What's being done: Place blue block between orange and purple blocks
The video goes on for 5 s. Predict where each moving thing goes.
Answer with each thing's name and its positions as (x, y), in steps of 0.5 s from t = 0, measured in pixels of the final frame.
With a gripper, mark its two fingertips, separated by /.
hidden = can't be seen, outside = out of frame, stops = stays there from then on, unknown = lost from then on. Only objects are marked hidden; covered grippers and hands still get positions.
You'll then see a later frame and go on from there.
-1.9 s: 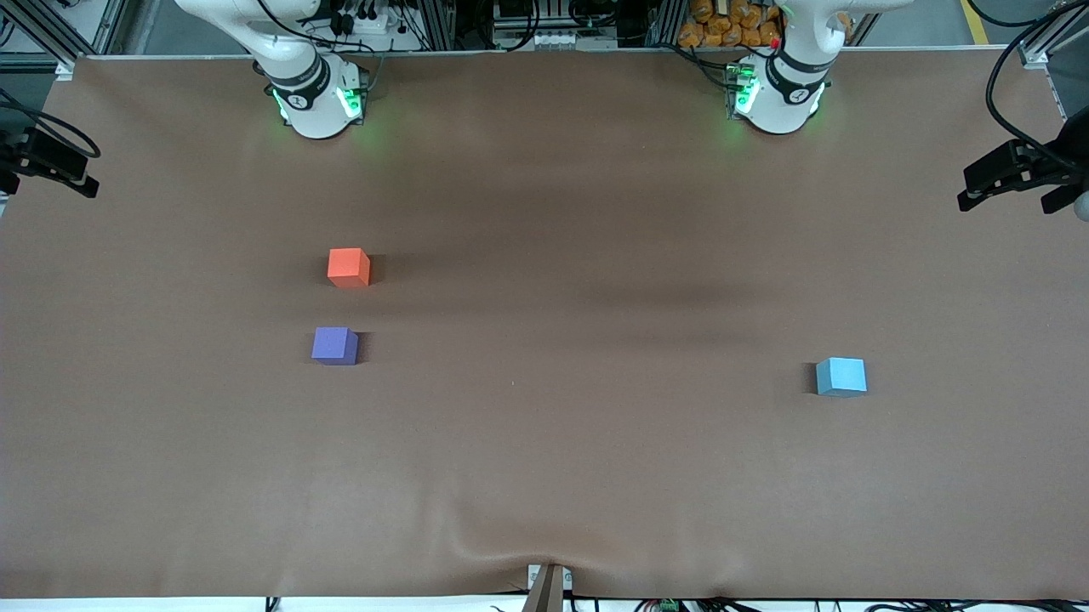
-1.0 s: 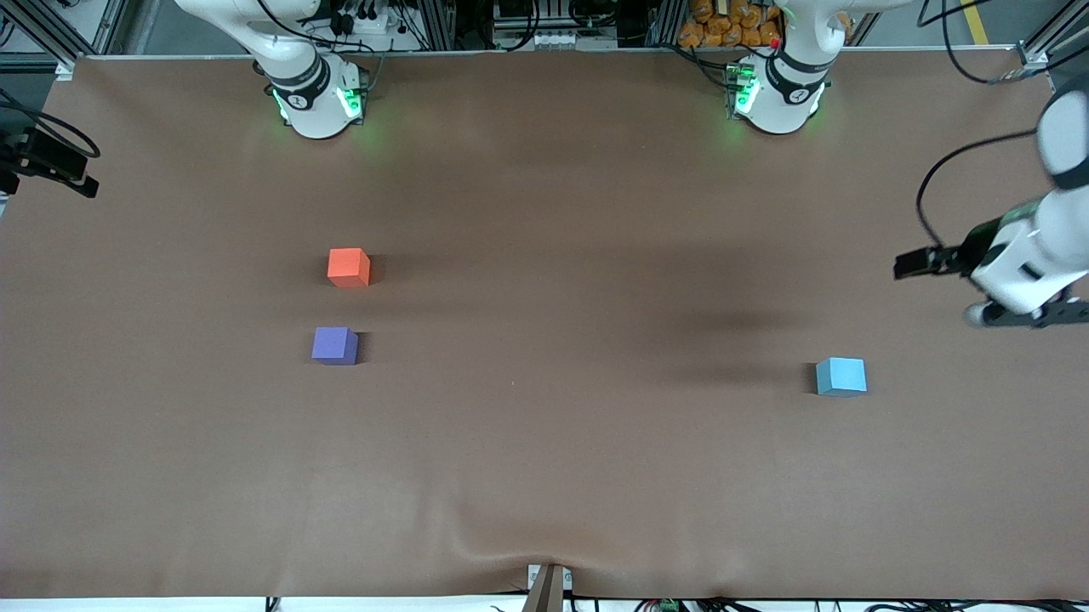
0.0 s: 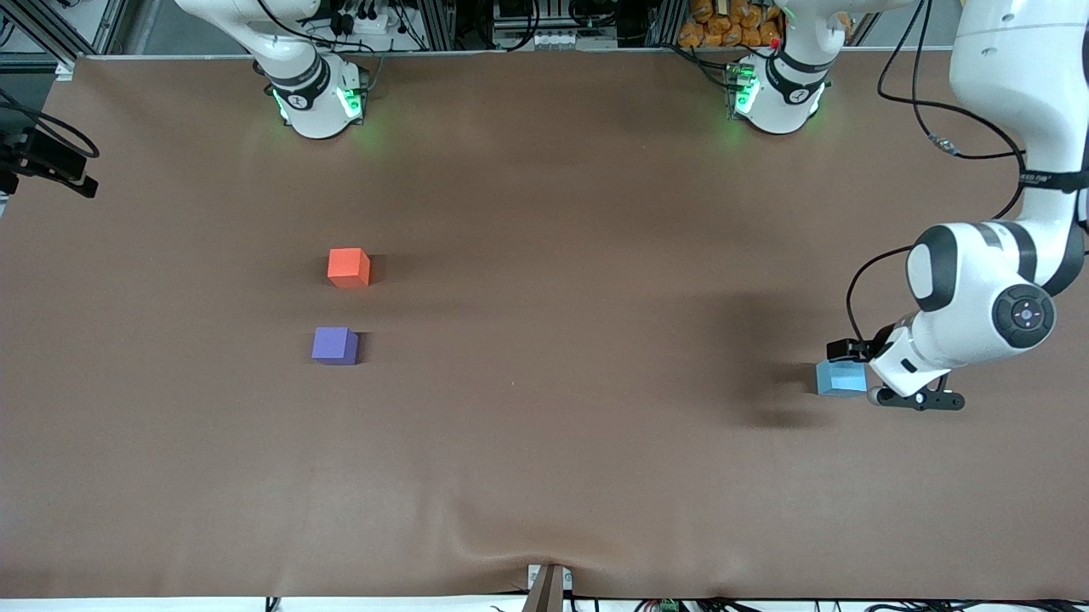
light blue block: (841, 377) (841, 377) (840, 377) (817, 377) hidden hidden (509, 292) stops
robot's left gripper: (833, 358)/(882, 361) (819, 369)/(865, 372) (820, 376)/(859, 379) (794, 374)/(825, 377) (638, 324)/(670, 324) (535, 297)/(565, 293) (494, 282)/(530, 281) (481, 277)/(532, 275) (582, 287)/(641, 280) (727, 322)/(789, 320) (827, 295)/(893, 302)
robot's right gripper: (19, 187)/(93, 191) (18, 187)/(92, 191) (18, 187)/(92, 191) (18, 187)/(92, 191) (17, 187)/(91, 191) (17, 187)/(91, 191) (18, 187)/(92, 191) (19, 187)/(93, 191) (38, 197)/(109, 200) (61, 207)/(130, 209) (85, 210)/(152, 208)

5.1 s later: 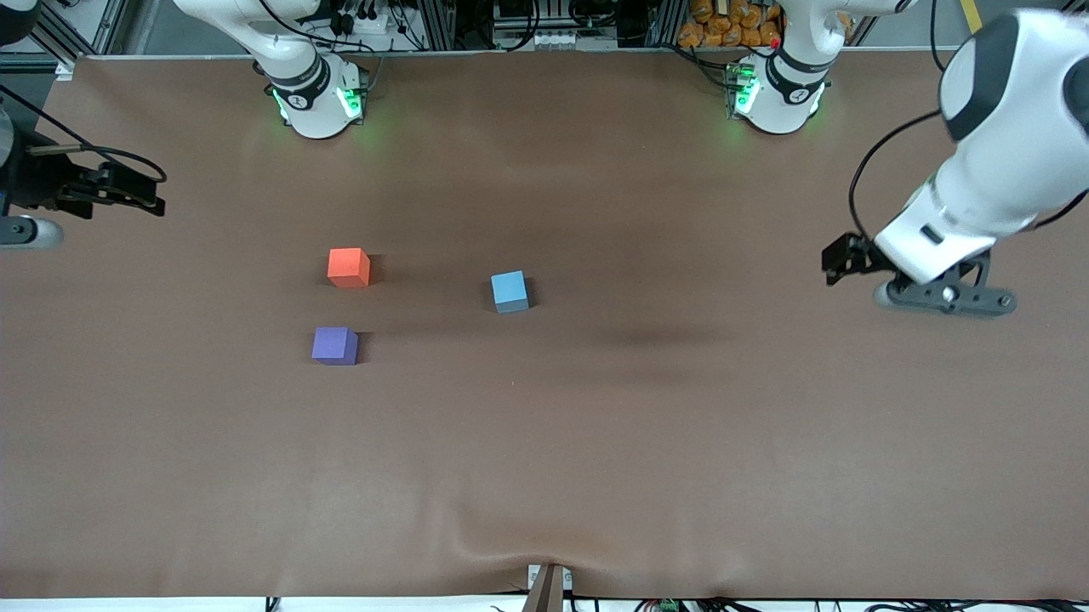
robot's left gripper: (832, 279)/(899, 286) (890, 240)/(961, 246) (901, 216)/(973, 222) (908, 219)/(980, 226) (896, 222)/(967, 229) (894, 223)/(964, 231) stops
robot's right gripper: (96, 212)/(162, 209) (136, 218)/(201, 210) (178, 227)/(242, 213) (221, 221)/(286, 212) (300, 217)/(363, 205) (385, 213)/(443, 203) (460, 228)/(514, 217) (488, 256)/(536, 246) (486, 276)/(532, 268) (485, 289)/(529, 282) (488, 289)/(531, 282)

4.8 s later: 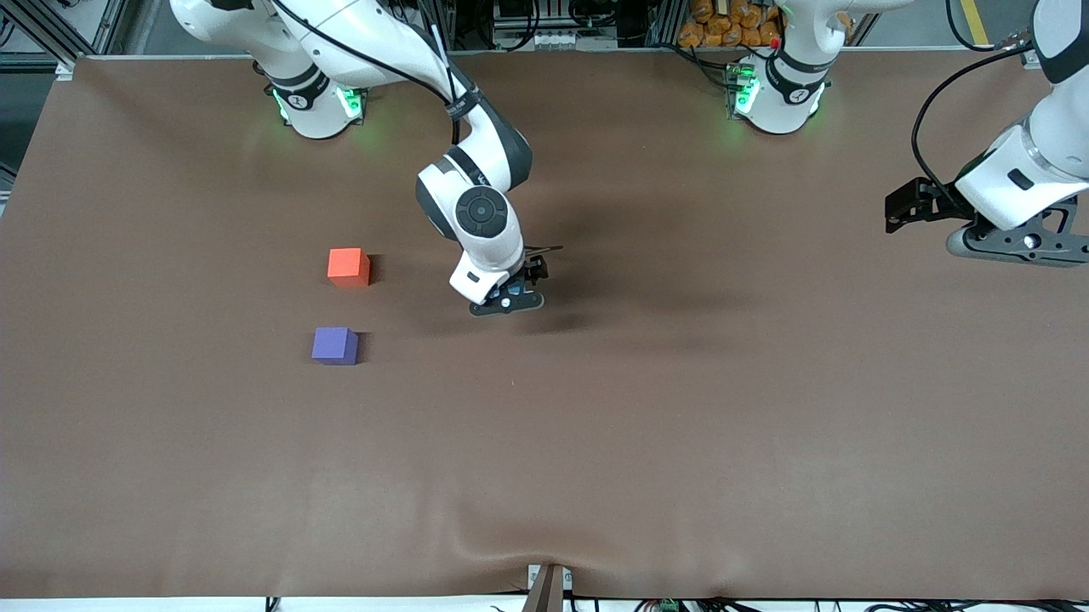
light blue block: (509, 292) (509, 292) (509, 292) (510, 293) (487, 296) (440, 301) (392, 306) (347, 296) (347, 296) (337, 298) (335, 299)
robot's left gripper: (890, 228)/(959, 235) (889, 230)/(957, 238) (887, 231)/(956, 239) (888, 232)/(957, 239) (888, 232)/(957, 239) (889, 232)/(957, 239) (888, 232)/(956, 240) (888, 233)/(956, 240) (906, 221)/(978, 226) (925, 200)/(1000, 200) (919, 202)/(993, 202)
robot's right gripper: (487, 288)/(531, 281) (488, 294)/(531, 286) (492, 297)/(527, 291) (498, 298)/(525, 294) (491, 302)/(519, 298) (448, 305)/(477, 301) (372, 309)/(404, 305) (325, 298)/(356, 294) (330, 297)/(358, 294) (319, 299)/(347, 296) (317, 302)/(345, 299)

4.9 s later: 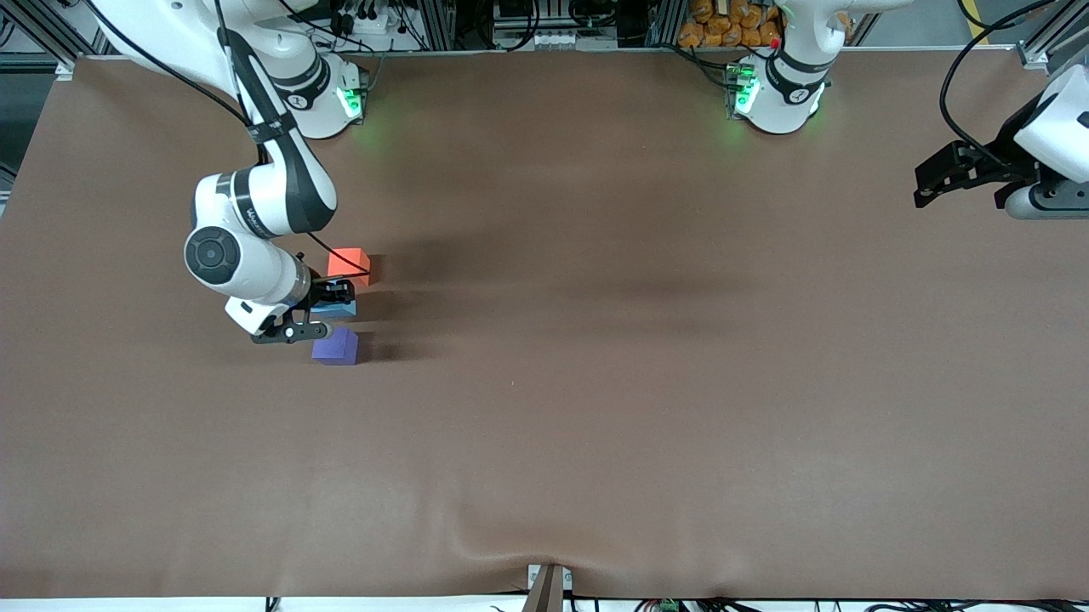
robot's right gripper: (317, 302)/(345, 299) (319, 303)/(346, 300) (320, 305)/(347, 303) (323, 307)/(350, 305) (325, 308)/(352, 306) (323, 308)/(354, 306) (313, 305)/(356, 301) (279, 306)/(327, 302) (190, 321)/(243, 318) (99, 314)/(162, 308) (49, 261)/(121, 256)

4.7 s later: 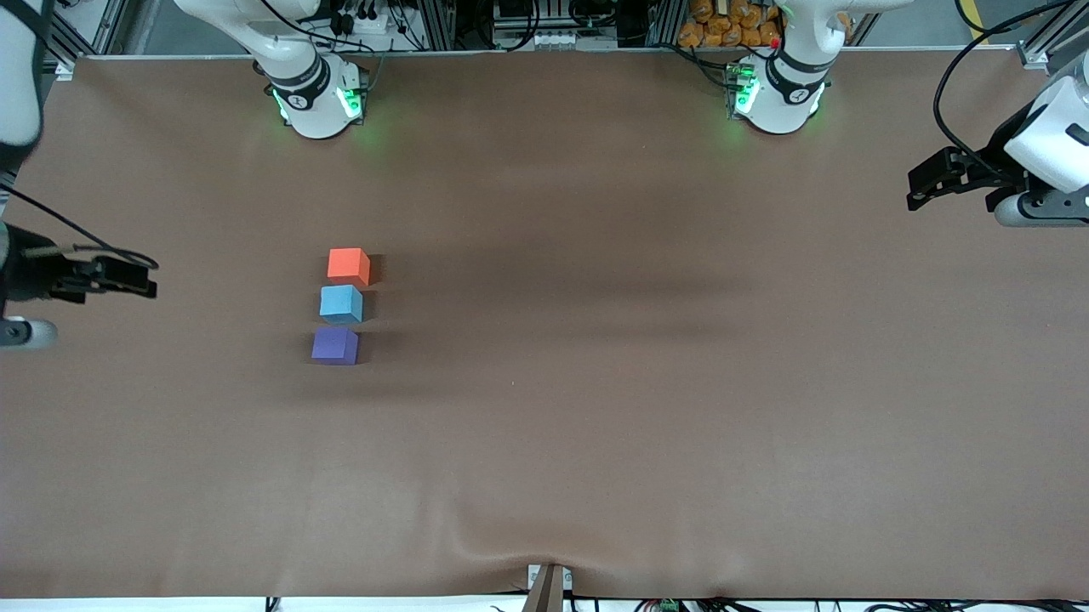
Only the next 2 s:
robot's right gripper: (87, 297)/(153, 292) (19, 235)/(97, 231) outside/(79, 190) (6, 181)/(87, 180) (8, 182)/(90, 181)

